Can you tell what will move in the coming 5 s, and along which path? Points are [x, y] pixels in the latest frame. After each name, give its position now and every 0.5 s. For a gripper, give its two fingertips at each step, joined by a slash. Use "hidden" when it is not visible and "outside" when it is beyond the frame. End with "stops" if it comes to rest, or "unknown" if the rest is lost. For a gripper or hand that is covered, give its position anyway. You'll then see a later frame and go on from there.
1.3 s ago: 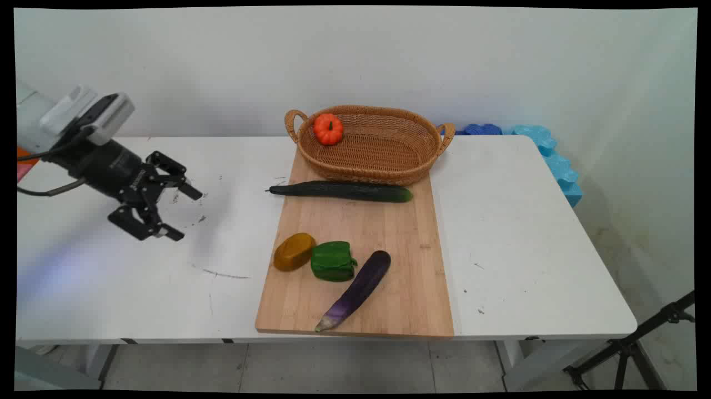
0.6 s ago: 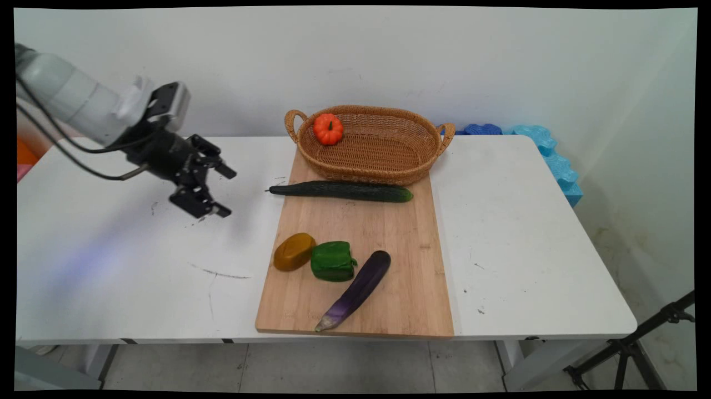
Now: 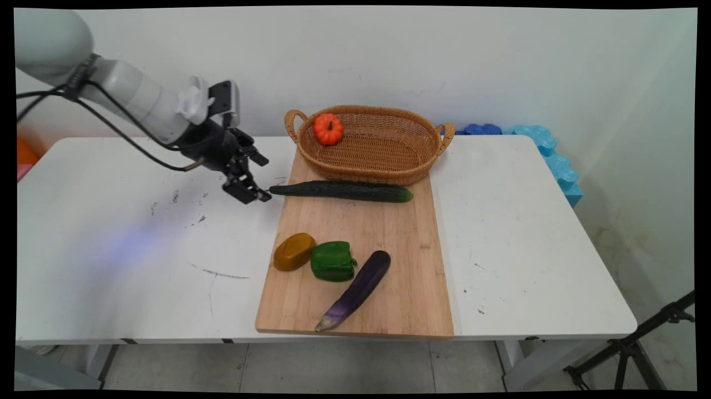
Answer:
dark green cucumber: [341, 191] [341, 191] [341, 191] [341, 192] [342, 195] [344, 201] [349, 192] [355, 169] [358, 146] [360, 124] [362, 105]
black robot gripper: [267, 163]/[270, 198] [284, 166]/[291, 200] [298, 171]/[307, 202] [306, 178]/[314, 203] [311, 187]/[315, 204] [312, 191]/[315, 207] [315, 180]/[317, 197] [319, 156]/[320, 174] [324, 132]/[324, 151] [328, 110]/[327, 127] [333, 90]/[330, 106]

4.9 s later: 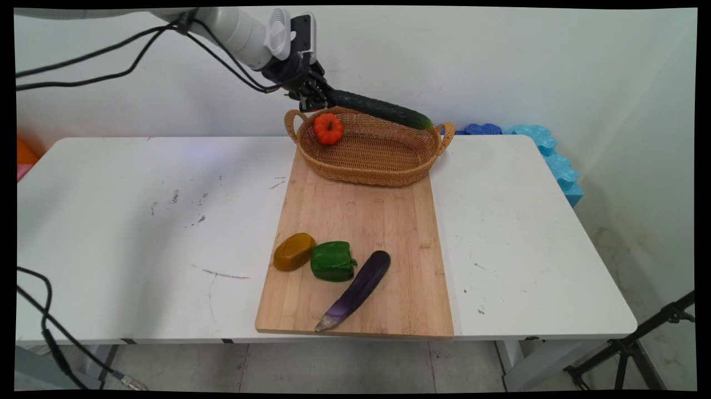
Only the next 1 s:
dark green cucumber: [362, 105] [363, 107] [363, 123]

